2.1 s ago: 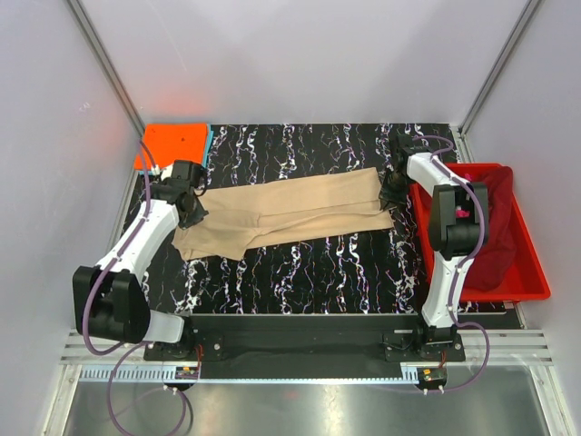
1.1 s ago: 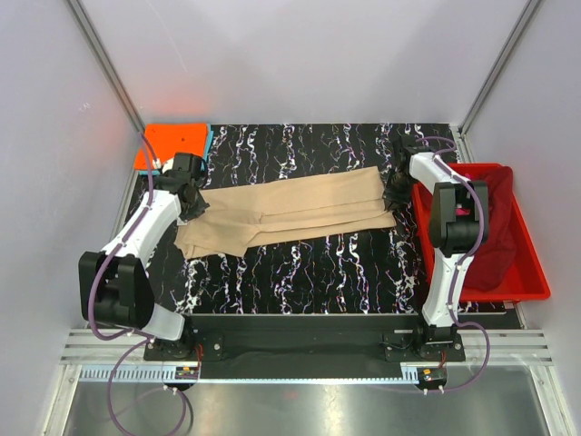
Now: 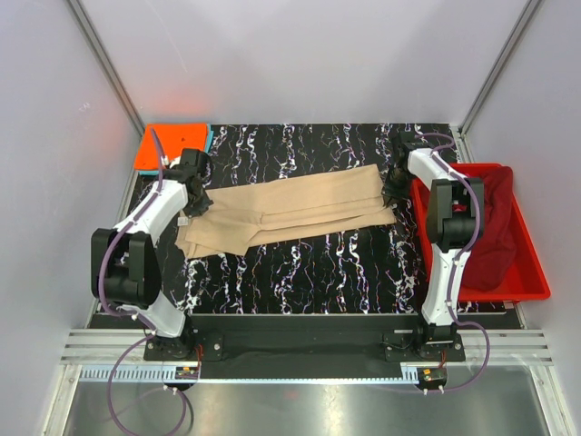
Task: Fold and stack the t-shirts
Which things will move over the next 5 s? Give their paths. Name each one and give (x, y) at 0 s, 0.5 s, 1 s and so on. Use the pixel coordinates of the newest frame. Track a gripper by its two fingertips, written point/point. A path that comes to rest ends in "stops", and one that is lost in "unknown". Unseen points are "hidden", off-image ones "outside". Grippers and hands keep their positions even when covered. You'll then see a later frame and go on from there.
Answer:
robot's left gripper: (199, 214)/(199, 214) (200, 213)/(200, 213) (185, 209)/(202, 202) (248, 227)/(256, 226) (270, 235)/(276, 235) (272, 223)/(279, 223) (269, 207)/(278, 208) (235, 234)/(251, 234) (241, 248)/(250, 247) (242, 253)/(248, 252) (245, 248)/(245, 248)
robot's right gripper: (387, 205)/(387, 205) (386, 202)/(387, 202) (382, 189)/(394, 192) (304, 213)/(306, 213) (313, 217)/(313, 217) (312, 221)/(312, 221) (317, 213)/(317, 213) (341, 206)/(341, 206) (333, 216)/(334, 216) (333, 219)/(334, 219) (334, 220)/(335, 221)

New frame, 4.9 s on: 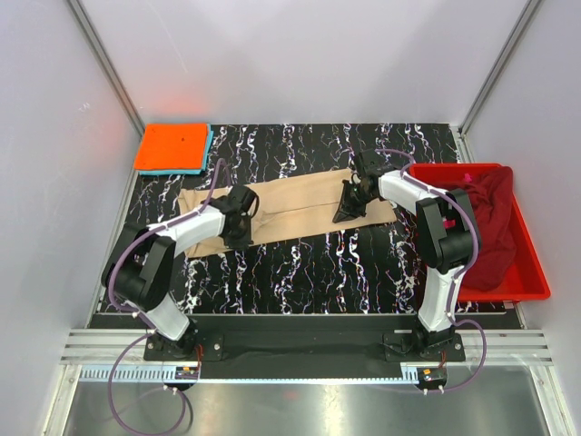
robot's left gripper: (245, 249)/(245, 249) (247, 230)/(247, 230) (177, 213)/(195, 205) (176, 230)/(189, 219) (177, 234)/(189, 222) (178, 235)/(190, 223) (182, 235)/(195, 223) (183, 233)/(198, 221) (192, 233)/(208, 221) (211, 239)/(220, 231) (215, 219)/(215, 219)
robot's right gripper: (334, 220)/(335, 221) (334, 220)/(334, 220) (268, 221)/(280, 227) (244, 249)/(256, 254) (242, 250)/(248, 254) (244, 251)/(244, 251) (241, 241)/(241, 241) (244, 211)/(244, 211) (245, 202)/(246, 203) stops

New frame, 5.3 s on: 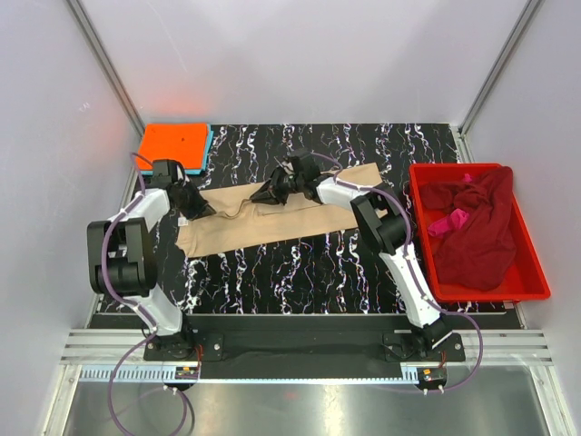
robot's left gripper: (215, 212)/(215, 212) (215, 203)/(215, 203) (214, 197)/(214, 196) (196, 193)/(207, 183) (197, 197)/(208, 189) (201, 199)/(210, 193) (206, 192)/(208, 191) (207, 188)/(207, 188) (206, 188)/(207, 187) (192, 187)/(212, 175) (235, 214)/(258, 199)
robot's right gripper: (251, 199)/(253, 201) (255, 198)/(256, 199) (254, 189)/(256, 192) (257, 187)/(265, 190) (258, 197)/(265, 200) (253, 198)/(257, 200) (255, 198)/(255, 198) (258, 195)/(258, 195) (260, 190)/(260, 190) (278, 181)/(294, 183) (326, 182)/(347, 180)

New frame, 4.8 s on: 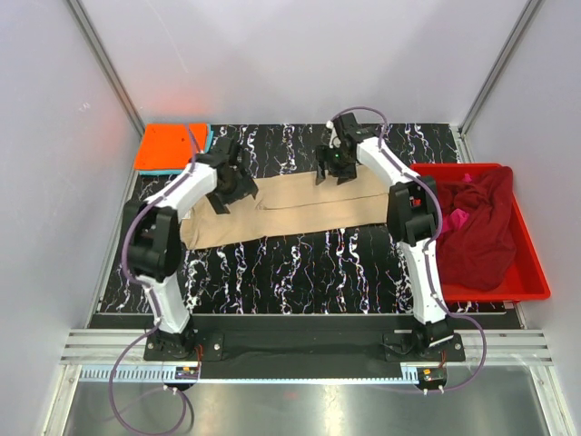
tan t-shirt: (288, 205) (290, 210) (300, 233) (306, 232) (329, 219) (321, 200) (319, 201) (313, 209) (302, 222) (295, 230) (294, 228)
robot's left gripper: (229, 211)/(252, 197) (227, 213)/(251, 197) (222, 222)/(247, 208) (226, 216)/(250, 206) (264, 183)/(287, 177) (252, 151)/(273, 146) (276, 127)/(300, 122) (241, 163)/(269, 162) (252, 176)/(275, 175) (269, 173)/(286, 173) (257, 160)/(279, 159)
robot's right gripper: (316, 183)/(336, 182) (335, 195)/(357, 192) (342, 244)/(370, 244) (340, 210)/(370, 211) (344, 223)/(374, 222) (337, 226)/(365, 222) (339, 232)/(365, 226) (302, 255)/(331, 250) (304, 228)/(336, 228) (339, 220)/(368, 222) (329, 227)/(351, 230)

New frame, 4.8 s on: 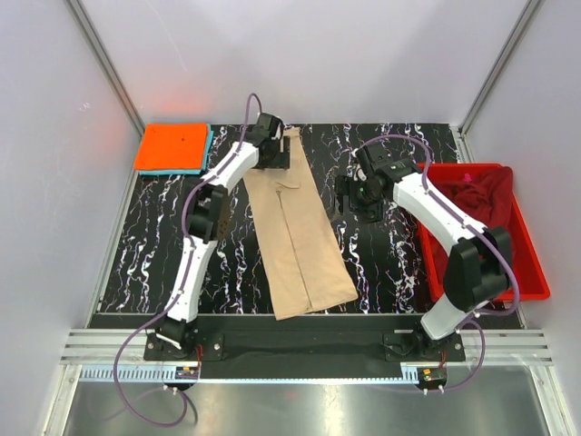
tan t-shirt: (295, 228) (293, 227) (293, 227) (293, 227) (292, 227) (283, 229) (283, 229) (282, 229) (280, 210) (279, 197) (279, 192)
robot's left gripper: (264, 167)/(286, 166) (253, 183)/(274, 182) (259, 303)/(273, 300) (270, 307)/(280, 303) (275, 305)/(275, 305) (248, 309)/(259, 305) (247, 316)/(258, 312) (255, 315)/(255, 315) (263, 262)/(263, 262) (251, 220)/(251, 220) (250, 204)/(250, 204)
robot's right gripper: (331, 220)/(357, 222) (340, 271)/(352, 275) (346, 289)/(357, 293) (348, 285)/(358, 290) (348, 284)/(360, 290) (340, 292)/(352, 298) (330, 302)/(340, 306) (334, 309)/(334, 309) (319, 256)/(319, 256) (317, 208)/(317, 208) (314, 195)/(314, 195)

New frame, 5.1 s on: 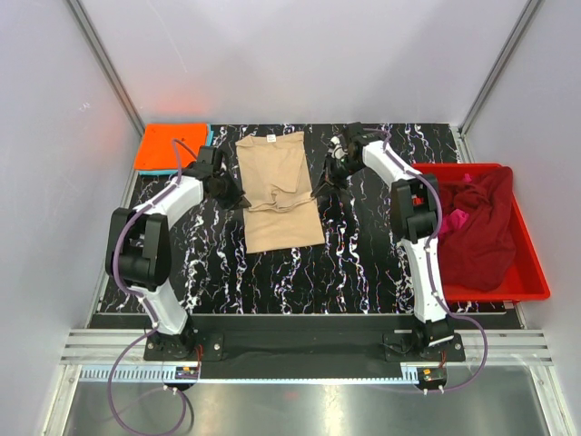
tan t-shirt: (279, 192) (278, 191) (278, 191) (278, 191) (278, 191) (278, 191) (278, 191) (279, 200) (281, 228) (283, 249) (284, 228)
robot's left gripper: (249, 205)/(249, 205) (248, 204)/(248, 204) (229, 188)/(238, 183) (239, 229)/(253, 223) (234, 244)/(254, 236) (243, 256)/(258, 241) (248, 254)/(256, 241) (251, 247)/(251, 247) (244, 297)/(244, 297) (239, 302)/(239, 302) (246, 220)/(246, 220)
robot's right gripper: (313, 196)/(313, 196) (312, 192)/(312, 192) (318, 187)/(328, 192) (308, 211)/(319, 214) (319, 239)/(332, 244) (315, 235)/(326, 245) (317, 232)/(323, 239) (321, 236)/(321, 236) (320, 291)/(320, 291) (315, 301)/(315, 301) (311, 221)/(311, 221)

